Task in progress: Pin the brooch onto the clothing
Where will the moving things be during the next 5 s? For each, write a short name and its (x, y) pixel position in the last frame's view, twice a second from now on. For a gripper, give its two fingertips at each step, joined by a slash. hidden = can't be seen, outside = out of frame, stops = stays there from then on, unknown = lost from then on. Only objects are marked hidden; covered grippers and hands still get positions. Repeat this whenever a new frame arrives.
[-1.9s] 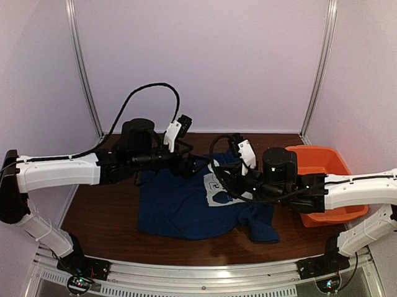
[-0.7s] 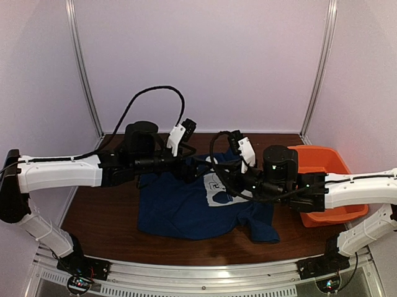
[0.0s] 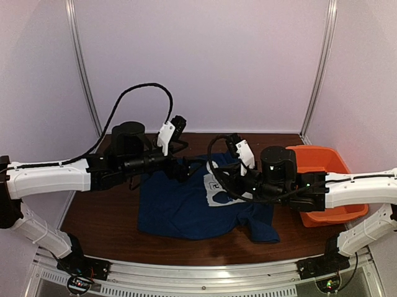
round white brooch: (212, 167) (214, 174) (214, 180) (213, 181) (213, 181) (213, 181) (214, 181) (214, 181) (214, 180) (214, 180) (235, 161)
robot's left gripper: (187, 144)/(205, 161) (197, 153)/(205, 177) (205, 165)/(206, 179) (209, 176)/(209, 181) (209, 181)/(209, 181) (210, 180)/(210, 180) (209, 177)/(209, 177) (209, 177)/(209, 177) (209, 176)/(209, 177) (209, 176)/(209, 176) (197, 152)/(207, 175)
robot's right gripper: (215, 171)/(215, 171) (219, 177)/(219, 177) (216, 186)/(216, 186) (216, 184)/(216, 184) (218, 185)/(218, 185) (216, 188)/(221, 179) (219, 185)/(222, 179) (217, 181)/(219, 178) (217, 182)/(218, 181) (217, 180)/(217, 180) (243, 160)/(243, 160)

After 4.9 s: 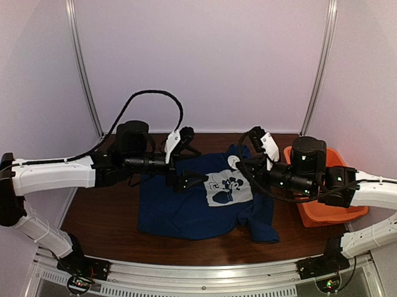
round white brooch: (234, 162) (248, 156) (250, 157) (247, 159) (236, 168) (225, 177) (214, 186) (213, 184) (212, 186) (210, 186) (208, 188)
robot's left gripper: (200, 154)/(207, 178) (193, 175)/(204, 193) (193, 178)/(199, 191) (194, 186)/(199, 196) (198, 191)/(198, 191) (199, 189)/(199, 189) (201, 186)/(201, 186) stops
robot's right gripper: (237, 164)/(237, 164) (255, 156)/(255, 156) (252, 159)/(252, 159) (249, 161)/(249, 161) (242, 164)/(242, 164) (227, 175)/(227, 175) (216, 186)/(216, 186) (216, 184)/(216, 184) (214, 186)/(214, 186) (212, 187)/(212, 187) (209, 189)/(209, 189)

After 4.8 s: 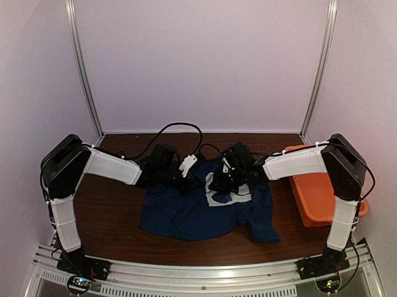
robot's left gripper: (203, 185)/(203, 185) (202, 185)/(202, 185) (201, 186)/(201, 186) (200, 187)/(200, 187) (200, 187)/(200, 187) (200, 188)/(200, 188) (200, 188)/(200, 188) (190, 176)/(197, 185) (183, 180)/(198, 194) (186, 179)/(201, 193) (189, 182)/(204, 198)
robot's right gripper: (210, 188)/(210, 188) (210, 190)/(210, 190) (210, 191)/(210, 191) (209, 192)/(209, 192) (208, 193)/(208, 193) (207, 195)/(207, 195) (206, 195)/(206, 195) (212, 195)/(212, 195) (216, 194)/(216, 194) (217, 194)/(217, 194) (216, 189)/(216, 189)

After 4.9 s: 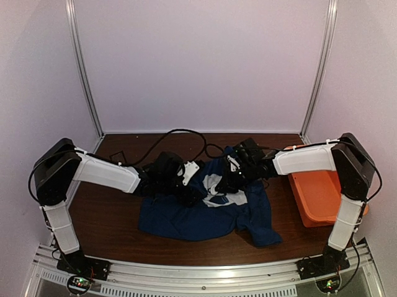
round white brooch: (214, 190) (213, 190) (213, 189) (212, 189) (212, 189) (211, 194) (210, 195) (208, 196) (206, 197) (204, 200) (202, 201)
robot's left gripper: (189, 181)/(204, 197) (193, 185)/(201, 195) (199, 191)/(199, 191) (201, 191)/(201, 191) (201, 191)/(201, 191) (201, 191)/(201, 191) stops
robot's right gripper: (216, 190)/(216, 190) (214, 188)/(214, 188) (213, 188)/(213, 188) (214, 189)/(214, 189) (213, 190)/(213, 190) (213, 194)/(213, 194) (211, 195)/(211, 195) (210, 195)/(210, 195) (208, 198)/(208, 198) (206, 200)/(206, 200) (205, 202)/(205, 202)

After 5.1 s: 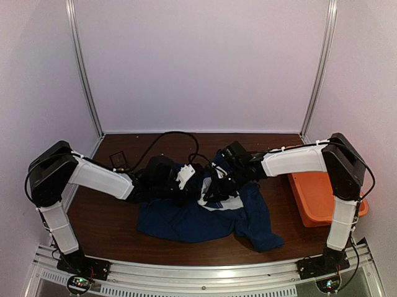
robot's left gripper: (198, 191)/(198, 191) (197, 190)/(197, 190) (197, 190)/(197, 190) (197, 189)/(197, 189) (197, 189)/(197, 189) (195, 190)/(195, 190) (195, 188)/(195, 188) (184, 174)/(195, 184) (176, 170)/(191, 186) (188, 183)/(195, 200) (187, 182)/(191, 198)
robot's right gripper: (205, 200)/(205, 200) (208, 196)/(208, 196) (207, 196)/(207, 196) (204, 199)/(204, 199) (203, 199)/(203, 199) (200, 200)/(200, 200) (196, 202)/(196, 202) (199, 206)/(199, 206) (204, 201)/(204, 201) stops

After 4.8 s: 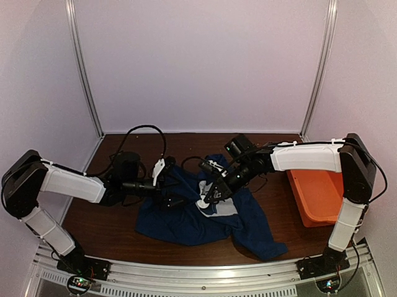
round white brooch: (203, 204) (203, 203) (203, 202) (203, 201) (203, 200) (203, 198) (205, 194) (206, 188) (205, 185) stops
robot's left gripper: (182, 182)/(188, 200) (195, 183)/(196, 195) (197, 187)/(196, 199) (197, 192)/(197, 201) (199, 194)/(198, 199) (200, 197)/(200, 197) (200, 193)/(200, 193) (201, 188)/(201, 189) (200, 186)/(201, 186) stops
robot's right gripper: (206, 202)/(206, 202) (205, 202)/(205, 202) (205, 201)/(205, 201) (204, 200)/(204, 200) (204, 199)/(204, 199) (204, 198)/(205, 198) (209, 192)/(214, 186) (212, 185)/(219, 177) (216, 182)/(223, 171) (221, 175)/(228, 166) (218, 175)/(226, 168)

